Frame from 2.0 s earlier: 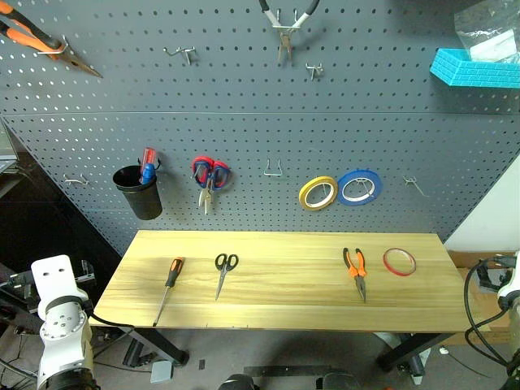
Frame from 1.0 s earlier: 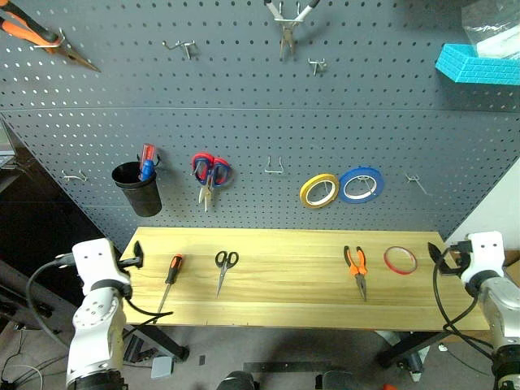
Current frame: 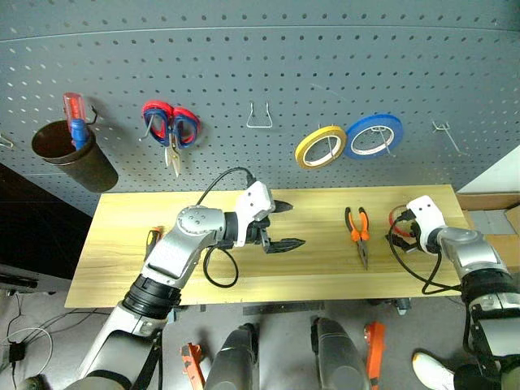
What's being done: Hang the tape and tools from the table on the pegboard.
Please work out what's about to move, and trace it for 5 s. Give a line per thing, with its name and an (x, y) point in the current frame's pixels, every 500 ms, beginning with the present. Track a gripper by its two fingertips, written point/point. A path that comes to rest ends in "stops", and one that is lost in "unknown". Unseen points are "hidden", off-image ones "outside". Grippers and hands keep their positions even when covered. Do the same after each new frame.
red tape roll: (405, 221) (406, 221) (407, 223) (422, 193) (437, 164) (434, 144) (429, 142) (424, 140) (428, 139) (424, 136) (417, 136)
orange and black pliers: (358, 233) (358, 232) (358, 232) (358, 231) (357, 231) (356, 230) (353, 229) (350, 228) (348, 225) (335, 208) (277, 148)
black-handled scissors: (214, 237) (212, 235) (212, 234) (211, 234) (210, 235) (208, 235) (205, 236) (202, 236) (201, 236) (199, 238) (197, 239)
orange and black screwdriver: (149, 257) (148, 255) (148, 253) (147, 254) (146, 255) (145, 256) (141, 257) (139, 258) (138, 259) (135, 261) (134, 263)
left gripper: (293, 206)/(306, 241) (297, 210)/(308, 247) (305, 214)/(314, 252) (309, 197)/(322, 235) (313, 179)/(329, 219) (302, 179)/(317, 217) (268, 200)/(279, 236) (263, 204)/(273, 239) (260, 203)/(272, 238) (238, 196)/(258, 227) (188, 175)/(223, 196)
right gripper: (386, 236)/(414, 221) (390, 233)/(408, 223) (395, 232)/(403, 227) (405, 206)/(414, 201) (415, 180)/(424, 175) (400, 184)/(432, 175) (347, 220)/(373, 216) (339, 231)/(357, 228) (341, 226)/(354, 224) (325, 211)/(342, 208) (260, 156)/(284, 152)

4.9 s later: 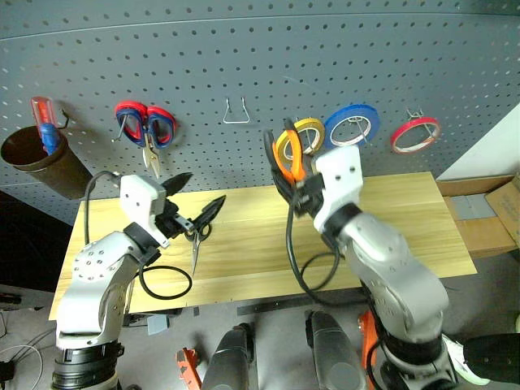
red tape roll: (415, 135) (423, 139) (427, 141) (427, 141) (427, 141) (426, 141) (422, 141) (424, 141) stops
orange and black pliers: (291, 167) (223, 76) (228, 50) (229, 56) (237, 88) (245, 98) (245, 98) (247, 98) (247, 98) (246, 98) (250, 99)
black-handled scissors: (197, 240) (201, 238) (201, 237) (201, 237) (201, 237) (201, 237) (201, 237) (202, 237) (202, 237) (204, 241) (190, 212)
orange and black screwdriver: (133, 264) (136, 260) (138, 259) (138, 258) stops
left gripper: (193, 173)/(226, 195) (172, 181)/(210, 199) (179, 158)/(219, 179) (181, 151)/(221, 173) (180, 150)/(220, 171) (180, 159)/(219, 178) (180, 205)/(215, 216) (179, 241)/(211, 247) (190, 245)/(208, 246) (197, 245)/(205, 246) (186, 218)/(193, 219)
right gripper: (275, 174)/(297, 170) (203, 86)/(229, 82) (210, 63)/(235, 60) (213, 69)/(237, 66) (223, 97)/(249, 90) (232, 111)/(273, 90) (271, 151)/(311, 123) (259, 223)/(283, 190) (254, 240)/(275, 206) (263, 232)/(284, 196) (272, 226)/(289, 183)

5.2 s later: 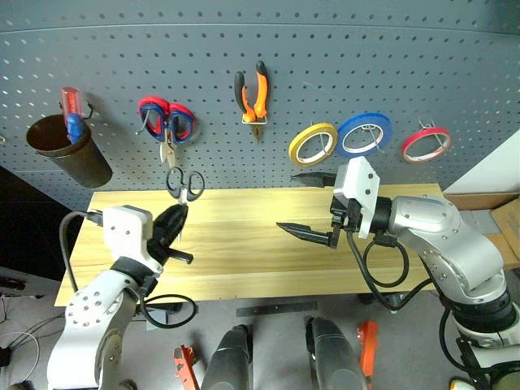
red tape roll: (427, 145) (431, 159) (423, 159) (423, 159) (423, 159) (423, 156) (427, 147) (427, 135) (424, 133) (434, 142) (438, 153)
orange and black pliers: (253, 100) (270, 112) (263, 115) (262, 115) (262, 115) (261, 112) (256, 101) (245, 90) (240, 90) (255, 93) (270, 101)
black-handled scissors: (184, 197) (156, 148) (171, 152) (171, 161) (173, 156) (174, 143) (164, 135) (149, 129) (144, 130) (160, 128) (177, 129)
orange and black screwdriver: (142, 254) (155, 255) (152, 258) (152, 258) (152, 258) (150, 258) (146, 255) (140, 254) (124, 251) (89, 219) (69, 168)
left gripper: (180, 204)/(187, 206) (154, 158)/(163, 159) (167, 162)/(176, 163) (168, 170)/(176, 172) (164, 178)/(180, 180) (129, 219)/(170, 223) (110, 241)/(149, 244) (129, 241)/(157, 243) (117, 238)/(131, 239) (79, 207)/(96, 206) (53, 157)/(77, 155)
right gripper: (275, 223)/(291, 177) (276, 210)/(290, 164) (276, 204)/(290, 159) (270, 198)/(286, 152) (261, 187)/(279, 140) (252, 208)/(275, 172) (233, 234)/(259, 207) (230, 236)/(253, 208) (229, 229)/(250, 197) (224, 217)/(242, 175) (221, 201)/(237, 155)

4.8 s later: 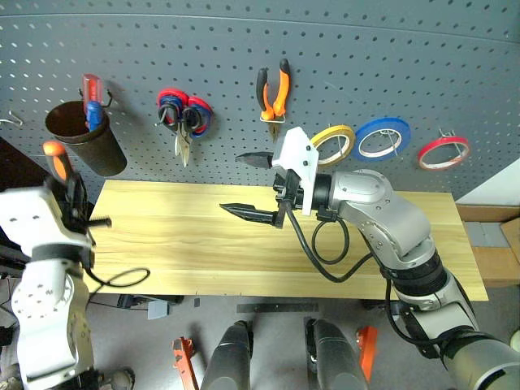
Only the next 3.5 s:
red tape roll: (443, 153) (431, 154) (418, 155) (408, 155) (402, 158) (400, 158) (391, 163) (386, 175)
orange and black pliers: (273, 99) (265, 104) (257, 109) (249, 114) (247, 120) (247, 121) (243, 131) (249, 145)
black-handled scissors: (179, 127) (173, 132) (168, 137) (163, 143) (164, 148) (166, 149) (168, 158) (178, 170)
orange and black screwdriver: (70, 185) (66, 142) (63, 99) (49, 85) (37, 102) (68, 148) (82, 166) (103, 173)
left gripper: (55, 175)/(78, 173) (51, 130)/(74, 128) (46, 85)/(71, 83) (28, 71)/(55, 68) (16, 93)/(42, 89) (8, 119)/(32, 85) (143, 138)/(187, 140) (160, 210)/(199, 212)
right gripper: (219, 205)/(235, 158) (222, 195)/(240, 150) (225, 185)/(244, 142) (222, 178)/(243, 134) (217, 177)/(239, 131) (219, 178)/(241, 132) (268, 203)/(292, 166) (317, 224)/(346, 203)

